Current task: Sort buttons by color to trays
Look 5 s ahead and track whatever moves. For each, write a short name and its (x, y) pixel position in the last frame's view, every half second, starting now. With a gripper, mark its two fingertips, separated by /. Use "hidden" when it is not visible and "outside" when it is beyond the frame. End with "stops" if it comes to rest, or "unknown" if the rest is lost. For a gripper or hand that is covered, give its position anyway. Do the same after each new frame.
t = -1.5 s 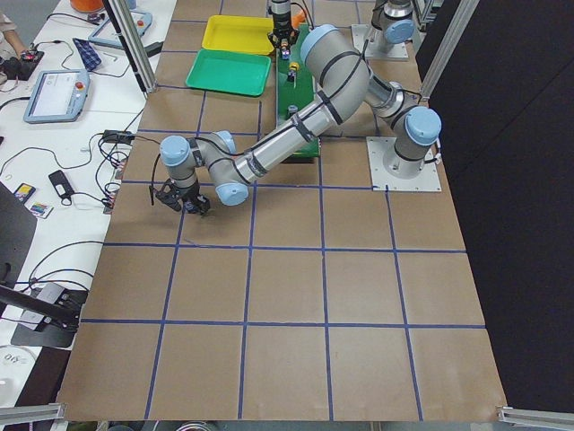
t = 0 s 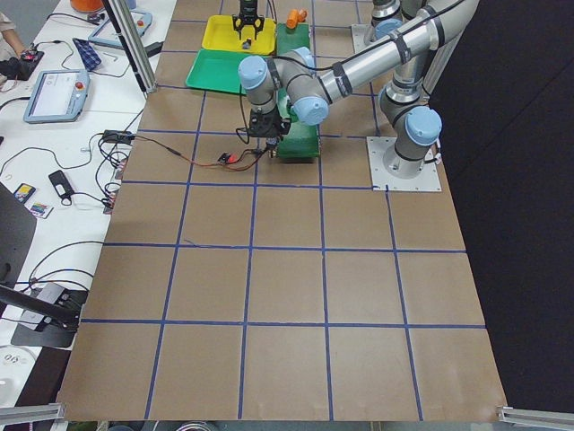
green push button: hidden hidden hidden hidden hidden (292, 89) (292, 86) (292, 84) (292, 81) (292, 78) (291, 75)
dark green push button: (272, 144) (281, 135) (291, 127) (293, 125) (292, 123) (292, 120) (292, 117) (292, 114) (292, 110) (292, 107) (292, 104)
robot's left gripper: (281, 140)/(270, 140) (299, 119)/(288, 121) (302, 121)/(291, 123) (301, 122)/(285, 124) (289, 109)/(265, 108) (276, 98)/(250, 91) (273, 93)/(258, 78) (271, 88)/(265, 68) (269, 86)/(268, 66) stops
robot's right gripper: (242, 41)/(255, 41) (251, 32)/(270, 32) (275, 27)/(294, 25) (283, 38)/(302, 35) (284, 46)/(303, 41) (283, 50)/(302, 46) (285, 54)/(299, 50) (282, 50)/(289, 48) (265, 35)/(271, 34) (250, 31)/(257, 31) (242, 32)/(254, 30)

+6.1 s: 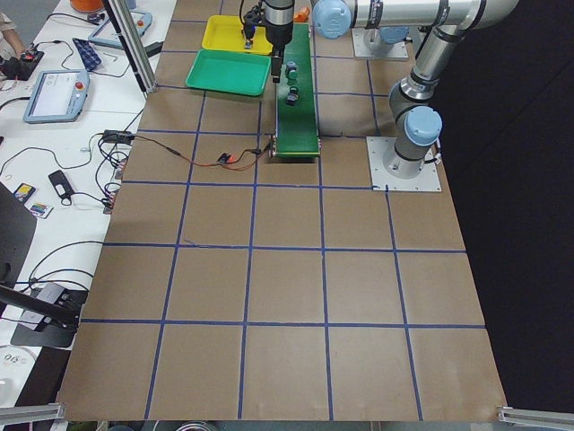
green push button: (291, 69) (291, 67) (291, 64) (291, 62) (291, 59) (291, 56) (291, 54) (291, 51) (276, 56) (259, 64) (247, 69)
dark green push button: (292, 96) (292, 93) (291, 90) (291, 87) (291, 84) (291, 82) (291, 79) (291, 76) (291, 73) (291, 71) (291, 68)
robot's right gripper: (269, 14)/(287, 11) (275, 22)/(293, 17) (281, 31)/(299, 25) (281, 39)/(300, 34) (281, 47)/(299, 42) (280, 50)/(298, 45) (281, 53)/(298, 48) (286, 54)/(294, 52) (282, 50)/(291, 48) (258, 53)/(266, 51) (242, 58)/(258, 56)

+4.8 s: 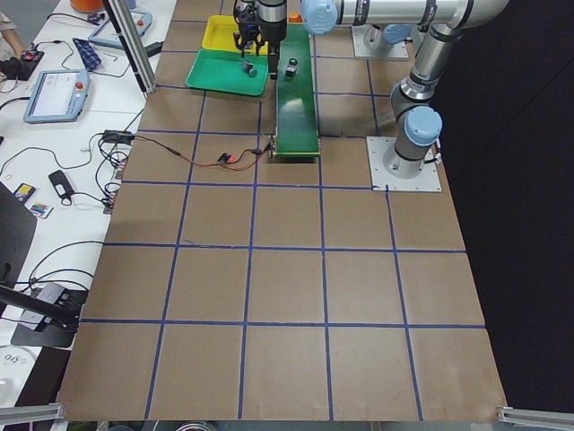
dark green push button: (291, 69) (291, 66) (291, 63) (291, 60) (291, 57) (291, 54) (291, 51) hidden hidden hidden (256, 66)
robot's right gripper: (247, 59)/(256, 58) (245, 50)/(264, 48) (274, 37)/(293, 34) (285, 46)/(304, 41) (285, 51)/(304, 45) (287, 56)/(306, 50) (291, 57)/(300, 53) (281, 49)/(290, 47) (263, 46)/(273, 45) (248, 51)/(257, 50) (242, 49)/(257, 48)

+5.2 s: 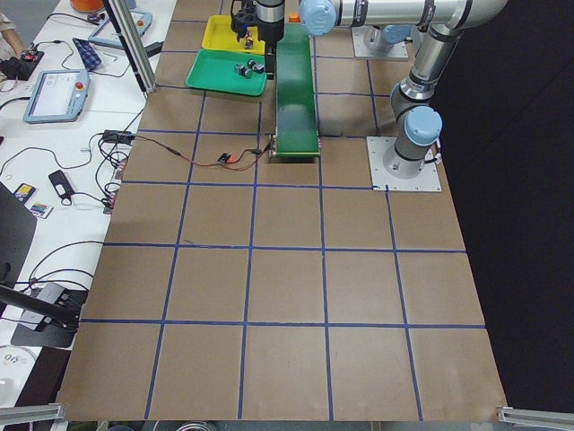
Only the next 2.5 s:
robot's right gripper: (240, 43)/(259, 42) (257, 23)/(272, 18) outside outside outside outside

